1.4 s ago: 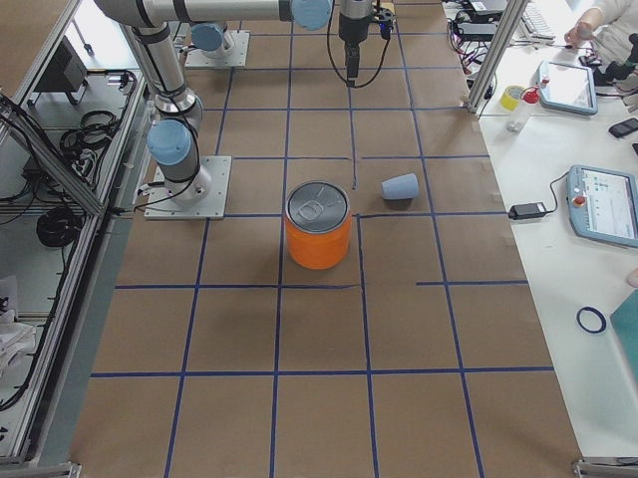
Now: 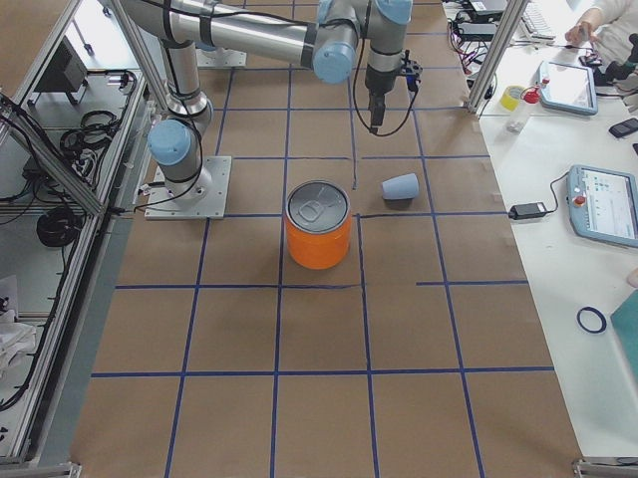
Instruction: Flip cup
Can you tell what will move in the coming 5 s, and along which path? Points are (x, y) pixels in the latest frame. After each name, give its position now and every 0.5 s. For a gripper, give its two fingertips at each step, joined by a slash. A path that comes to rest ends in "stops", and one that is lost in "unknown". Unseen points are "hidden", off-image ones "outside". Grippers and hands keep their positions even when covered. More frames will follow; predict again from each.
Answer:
light blue cup: (400, 187) (400, 187) (400, 187) (401, 187) (402, 186) (406, 162) (411, 121) (400, 110) (381, 96) (363, 83) (360, 83)
robot's right gripper: (386, 136)/(390, 157) (398, 164)/(402, 185) (395, 173)/(399, 194) (393, 178)/(397, 198) (396, 182)/(399, 200) (408, 158)/(414, 175) (403, 112)/(412, 125) (384, 83)/(397, 94) (363, 81)/(381, 81) (354, 87)/(372, 84) (351, 91)/(368, 88)

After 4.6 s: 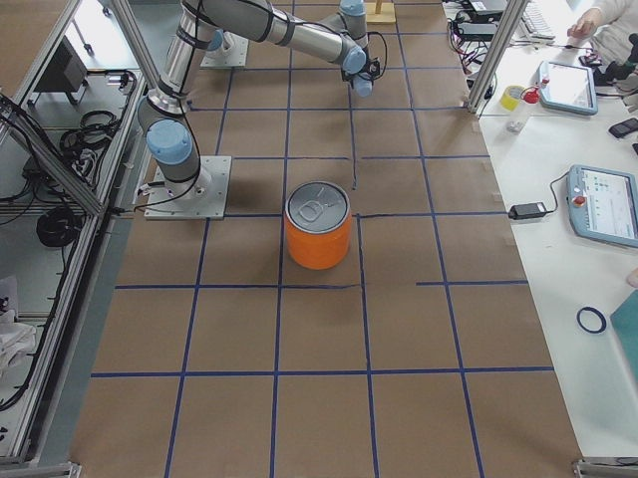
light blue cup: (361, 82) (360, 83) (360, 85) (360, 85) (360, 85) (360, 85) (360, 85) (360, 85) (360, 85) (360, 85) (369, 69)
robot's left gripper: outside outside outside outside outside (337, 11)/(342, 15) (357, 42)/(362, 40) (364, 62)/(372, 54) (360, 74)/(366, 67) (360, 75)/(362, 73) (375, 57)/(376, 56)
robot's right gripper: (353, 87)/(371, 85) (351, 91)/(368, 88) (349, 89)/(370, 86) (354, 76)/(376, 72) (373, 75)/(397, 78) (377, 79)/(391, 94) (356, 71)/(360, 89) (353, 68)/(354, 88) stops

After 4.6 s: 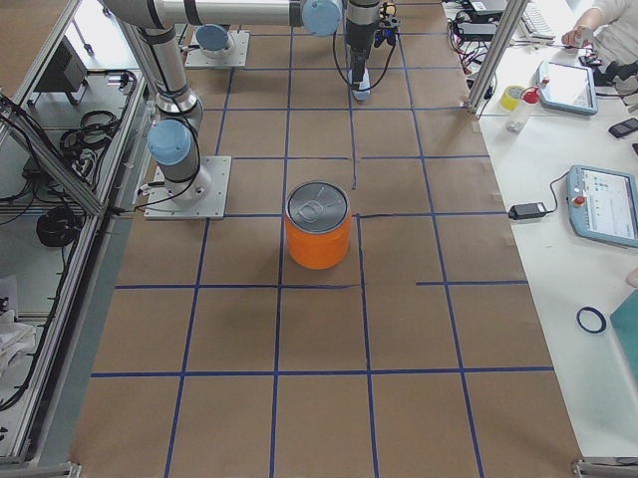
light blue cup: (360, 85) (370, 67) (379, 49) (383, 41) stops
robot's left gripper: (361, 75)/(362, 73) (377, 53)/(378, 53) (391, 35)/(392, 35) (387, 32)/(387, 33) (383, 35)/(383, 36) (381, 32)/(380, 38) (377, 5)/(376, 18) outside outside stops

